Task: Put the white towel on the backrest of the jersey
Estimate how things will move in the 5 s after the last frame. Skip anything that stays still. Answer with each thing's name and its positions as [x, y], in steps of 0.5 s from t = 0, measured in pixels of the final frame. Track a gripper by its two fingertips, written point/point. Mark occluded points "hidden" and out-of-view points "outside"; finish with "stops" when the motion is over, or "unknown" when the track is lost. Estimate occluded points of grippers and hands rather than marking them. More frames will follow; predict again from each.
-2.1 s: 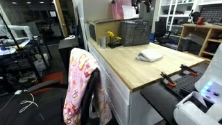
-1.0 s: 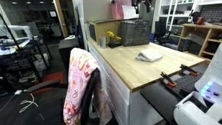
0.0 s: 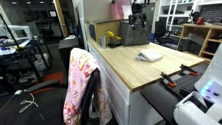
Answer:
gripper: [143, 28]/[134, 30] [149, 39]/[141, 42] [152, 48]/[145, 51] [151, 50]/[144, 54] [150, 51]/[143, 55] [148, 51]/[142, 54] [151, 51]/[144, 55] [151, 55]/[145, 58] [149, 57]/[147, 58] [150, 55]/[145, 58] [149, 55]/[147, 56]

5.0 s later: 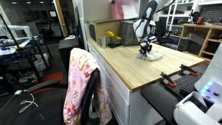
white towel: [151, 56] [151, 55] [151, 55] [148, 53] [143, 50] [140, 51] [139, 54] [139, 55] [138, 54] [136, 52] [134, 51]
grey cloth: [148, 57] [148, 57] [148, 57] [144, 56] [138, 55] [136, 55] [136, 58] stops
gripper: [149, 55]/[147, 56] [148, 53]/[146, 55] [148, 54]/[147, 55] [146, 51]/[145, 51] [140, 45]/[139, 45] [141, 44]/[140, 45] [141, 47]/[141, 47] [142, 47]/[141, 47] [140, 44]/[140, 44] [135, 40]/[135, 41] [130, 39]/[130, 39]

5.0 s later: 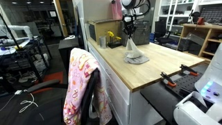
white towel: [134, 51] [129, 50] [125, 51] [115, 48] [110, 47] [107, 47] [103, 47] [96, 47] [91, 48] [87, 47] [85, 47]
gripper: [130, 39]/[130, 39] [125, 36]/[125, 36] [121, 35]/[121, 35] [116, 32]/[116, 32] [111, 31]/[110, 31] [108, 32]/[107, 32] [103, 29]/[102, 29] [96, 28]/[96, 28] [90, 29]/[89, 29] [84, 28]/[84, 28] [82, 29]/[81, 30]

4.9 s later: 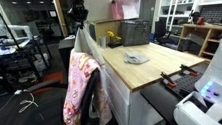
white towel: [86, 47] [85, 48] [85, 53] [90, 64] stops
gripper: [82, 29]/[82, 29] [79, 31]/[79, 31] [76, 33]/[74, 33] [79, 31]/[71, 33] [93, 27]/[84, 30] [108, 28]/[100, 31] [121, 35]/[113, 38] [128, 39]/[120, 41] [134, 40]/[126, 41] [140, 37]/[132, 39] [144, 32]/[135, 33]

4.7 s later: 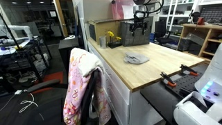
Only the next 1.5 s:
gripper: [142, 35]/[133, 36] [146, 30]/[136, 31] [148, 29]/[139, 30] [151, 28]/[141, 29]

